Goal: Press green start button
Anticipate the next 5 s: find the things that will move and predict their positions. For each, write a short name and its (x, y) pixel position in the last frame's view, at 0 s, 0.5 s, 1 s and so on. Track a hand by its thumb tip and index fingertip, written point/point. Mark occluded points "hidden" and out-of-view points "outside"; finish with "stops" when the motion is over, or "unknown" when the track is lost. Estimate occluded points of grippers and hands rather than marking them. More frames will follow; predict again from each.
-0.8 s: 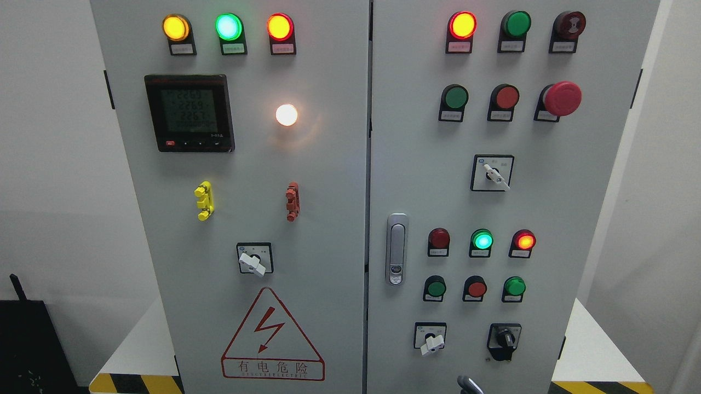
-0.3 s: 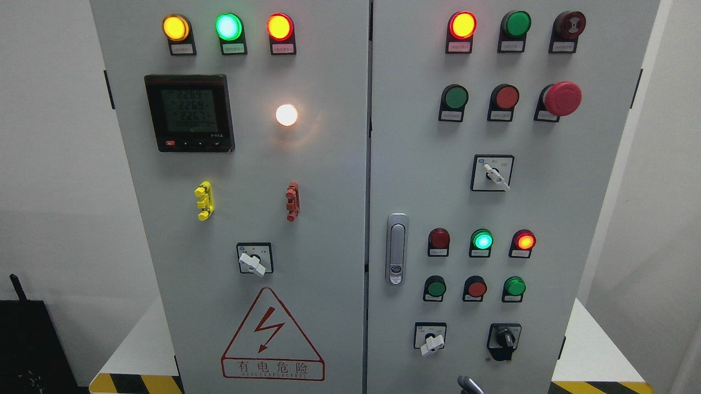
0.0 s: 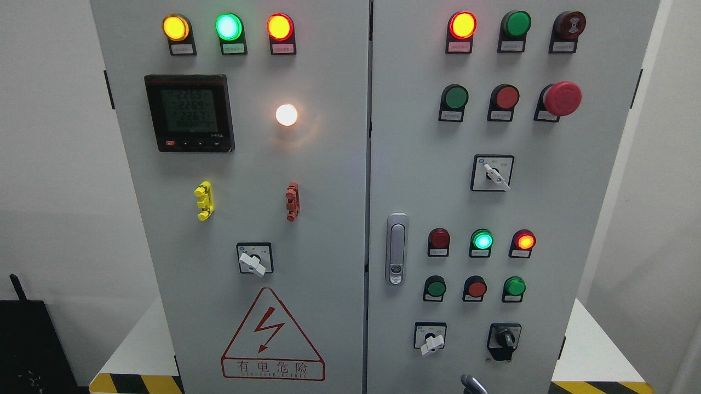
five-fingered robot hand: (453, 393)/(464, 379) (451, 393)/(464, 367) (447, 393)/(466, 353) (443, 392)/(466, 335) (438, 383)/(461, 321) (434, 367)/(456, 310) (430, 352)/(450, 298) (427, 349)/(445, 294) (423, 345)/(441, 290) (419, 341)/(436, 287) (419, 339)/(435, 286)

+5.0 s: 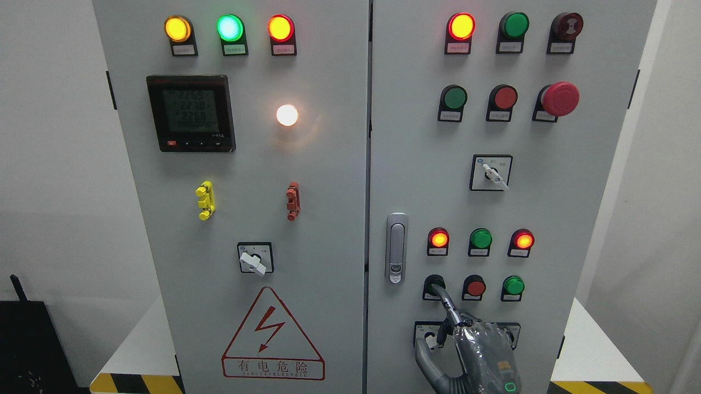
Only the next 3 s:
five-fingered robot hand: (419, 339)/(435, 286) (425, 344)/(435, 292) (433, 355)/(447, 301) (440, 366)/(459, 310) (453, 376)/(467, 321) (472, 383)/(469, 322) (484, 386)/(469, 320)

